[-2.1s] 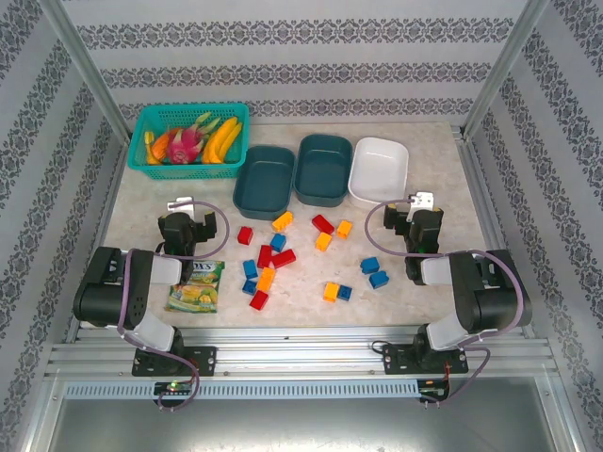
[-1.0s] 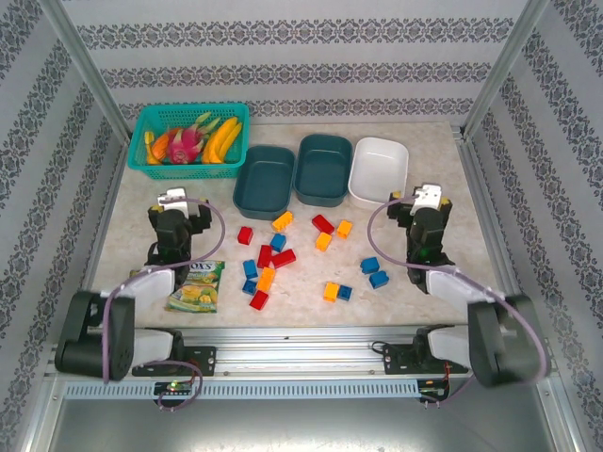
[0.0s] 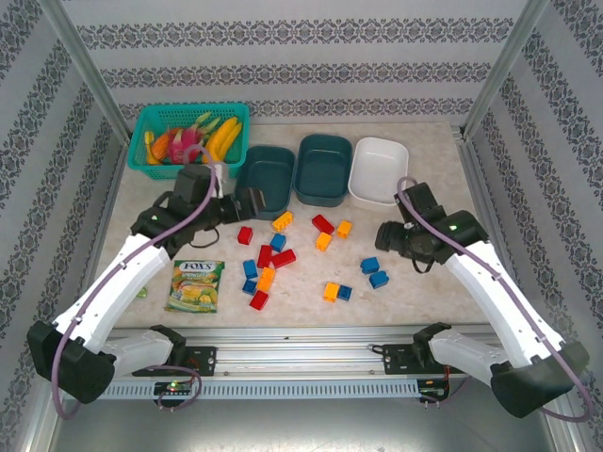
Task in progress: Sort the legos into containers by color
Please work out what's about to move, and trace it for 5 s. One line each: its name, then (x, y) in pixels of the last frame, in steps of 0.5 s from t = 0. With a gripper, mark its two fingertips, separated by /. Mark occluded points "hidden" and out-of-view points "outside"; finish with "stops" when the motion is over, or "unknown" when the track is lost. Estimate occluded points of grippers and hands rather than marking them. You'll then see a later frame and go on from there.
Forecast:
blue lego brick: (379, 280) (379, 280) (379, 280) (379, 280) (379, 281) (381, 258) (381, 188) (376, 186) stops
robot's left gripper: (227, 206)/(258, 200) (265, 256)/(292, 263) (265, 255)/(293, 261) (273, 256)/(299, 262) (278, 260)/(303, 265) (282, 244)/(308, 248) (294, 181)/(322, 176) (294, 183)/(321, 175) (297, 164)/(324, 155) (237, 200)/(267, 190) (229, 236)/(254, 236)
robot's right gripper: (384, 241)/(412, 249) (374, 282)/(402, 285) (369, 281)/(395, 281) (371, 278)/(389, 278) (371, 279)/(386, 279) (373, 262)/(388, 263) (377, 182)/(390, 186) (371, 184)/(383, 188) (369, 172)/(387, 178) (331, 180)/(354, 181) (306, 256)/(327, 245)

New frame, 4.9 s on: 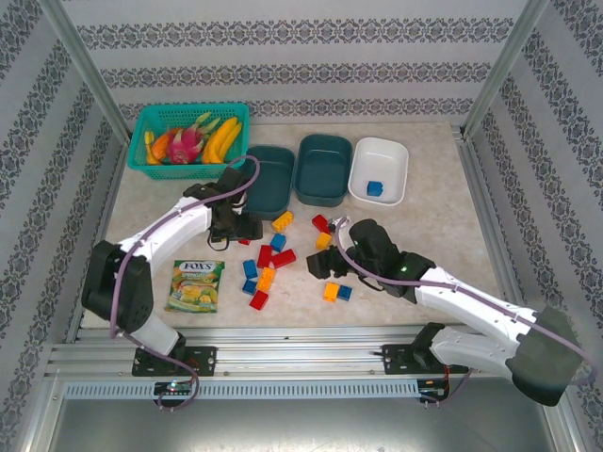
small red lego brick: (245, 235) (245, 235) (245, 235) (239, 229) (257, 176) (263, 189) (264, 192) (264, 192) (264, 192) hidden hidden
yellow lego brick: hidden hidden hidden hidden (344, 229) (344, 229) (344, 229) (344, 229) (343, 226) (341, 219) (338, 213)
robot's left gripper: (230, 237)/(255, 236) (232, 238)/(253, 240) (239, 237)/(254, 239) (235, 231)/(245, 232) (252, 175)/(263, 176) (259, 192)/(270, 192) (256, 171)/(278, 170) (239, 161)/(264, 157) (240, 234)/(261, 228) (242, 233)/(263, 227) (252, 206)/(273, 198)
robot's right gripper: (309, 259)/(330, 249) (304, 256)/(325, 246) (302, 254)/(323, 244) (301, 242)/(322, 233) (309, 180)/(333, 180) (321, 169)/(343, 177) (333, 178)/(357, 185) (348, 191)/(369, 203) (337, 220)/(354, 230) (340, 225)/(352, 231) (337, 209)/(347, 213)

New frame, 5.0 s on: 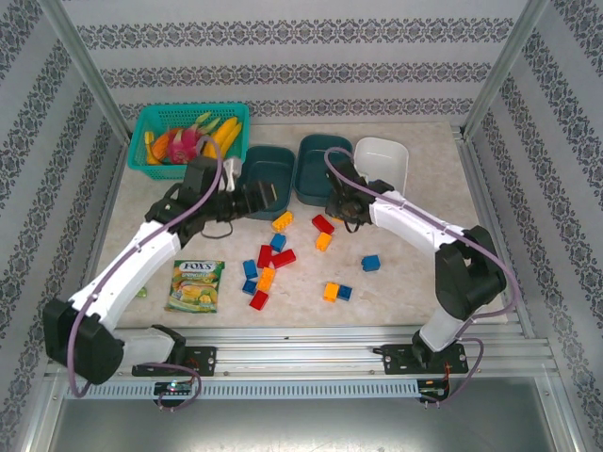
yellow lego brick: (338, 213) (324, 169) (323, 178) stops
blue lego brick: (370, 263) (370, 263) (370, 263) (370, 263) (370, 263) (370, 263) (369, 249) (373, 189) (377, 164) (378, 169) (378, 175)
robot's left gripper: (252, 205)/(274, 196) (266, 176)/(288, 166) (269, 173)/(291, 164) (266, 175)/(288, 165) (285, 209)/(306, 208) (298, 253)/(318, 257) (304, 249)/(323, 253) (312, 191)/(332, 187) (314, 167)/(333, 160) (316, 167)/(334, 159) (312, 170)/(331, 163)
robot's right gripper: (336, 208)/(346, 212) (322, 163)/(331, 165) (319, 170)/(333, 175) (320, 141)/(335, 146) (362, 211)/(381, 223) (364, 250)/(378, 270) (366, 257)/(370, 265) (372, 172)/(379, 179) (377, 164)/(384, 169) (374, 171)/(386, 180) (377, 137)/(391, 148)

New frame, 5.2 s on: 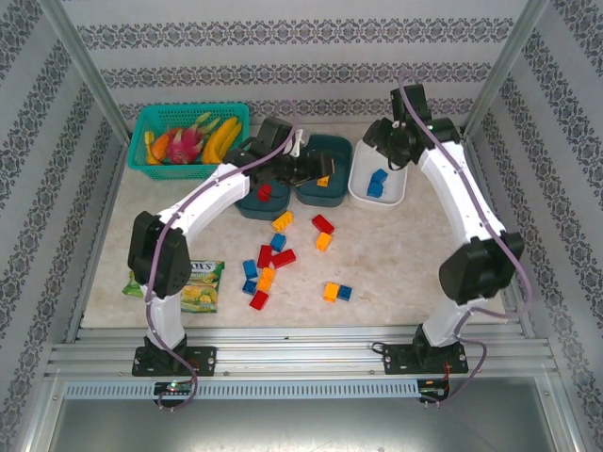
long red lego brick: (322, 224) (322, 224) (322, 224) (322, 224) (322, 225) (316, 225) (294, 204) (276, 188) (276, 198) stops
robot's left gripper: (312, 177)/(332, 171) (310, 210)/(331, 206) (310, 230)/(330, 223) (313, 228)/(333, 219) (314, 230)/(327, 223) (312, 229)/(320, 225) (299, 211)/(308, 206) (267, 183)/(276, 181) (269, 197)/(284, 197) (261, 182)/(285, 179) (256, 246)/(280, 240)
robot's right gripper: (373, 140)/(389, 151) (363, 203)/(382, 212) (347, 250)/(369, 255) (349, 251)/(371, 256) (352, 242)/(374, 248) (351, 240)/(373, 247) (346, 238)/(368, 244) (322, 218)/(343, 223) (314, 209)/(334, 216) (318, 219)/(340, 222) (308, 247)/(328, 244)

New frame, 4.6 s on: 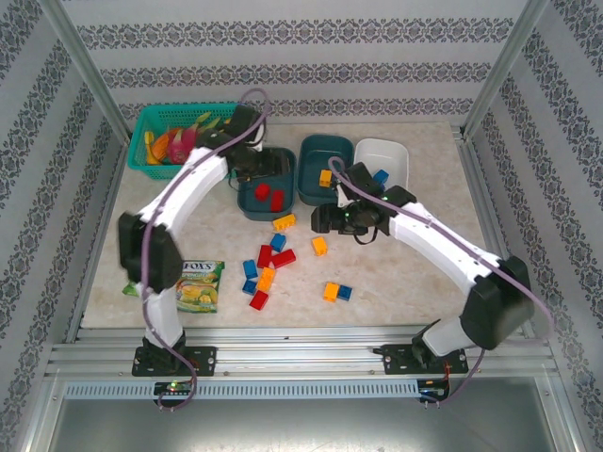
yellow lego brick: (319, 246) (320, 246) (320, 246) hidden (318, 189) stops
robot's left gripper: (258, 175)/(283, 171) (254, 260)/(277, 254) (255, 255)/(277, 248) (278, 196)/(301, 186) (280, 189)/(301, 177) (280, 190)/(301, 180) (282, 249)/(304, 251) (285, 268)/(305, 275) (282, 270)/(302, 277) (282, 270)/(302, 277) (297, 233)/(317, 233)
robot's right gripper: (316, 225)/(339, 227) (311, 252)/(329, 248) (318, 247)/(327, 244) (321, 177)/(331, 177) (313, 192)/(322, 193) (314, 184)/(330, 185) (353, 252)/(370, 261) (346, 281)/(357, 305) (339, 280)/(345, 301) (341, 287)/(345, 299) (363, 206)/(367, 216)

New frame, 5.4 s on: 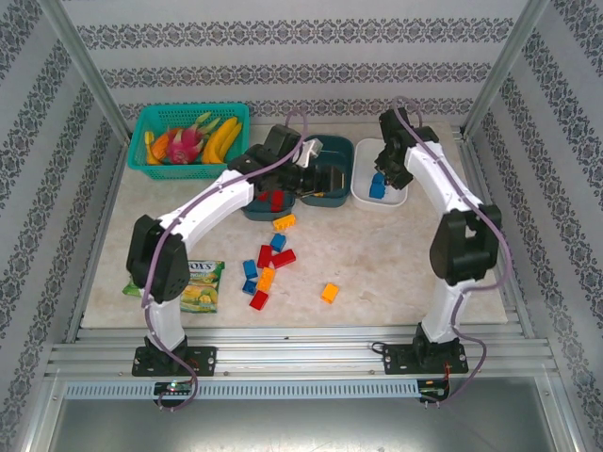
yellow lego brick: (330, 293) (330, 293) (330, 293) (330, 293) (330, 292) (330, 292) (330, 266) (329, 200) (329, 178) (329, 183) (330, 189)
robot's left gripper: (320, 189)/(341, 185) (325, 190)/(346, 184) (325, 190)/(345, 184) (317, 187)/(338, 182) (269, 245)/(291, 243) (256, 265)/(278, 264) (254, 266)/(276, 264) (279, 192)/(300, 183) (287, 187)/(307, 177) (285, 190)/(306, 180) (272, 225)/(301, 216)
robot's right gripper: (387, 174)/(394, 181) (387, 195)/(395, 200) (381, 192)/(393, 201) (377, 172)/(392, 183) (326, 266)/(356, 274) (320, 290)/(340, 301) (327, 271)/(336, 275) (333, 171)/(342, 173) (336, 182)/(345, 184) (329, 180)/(346, 184) (315, 181)/(344, 185)

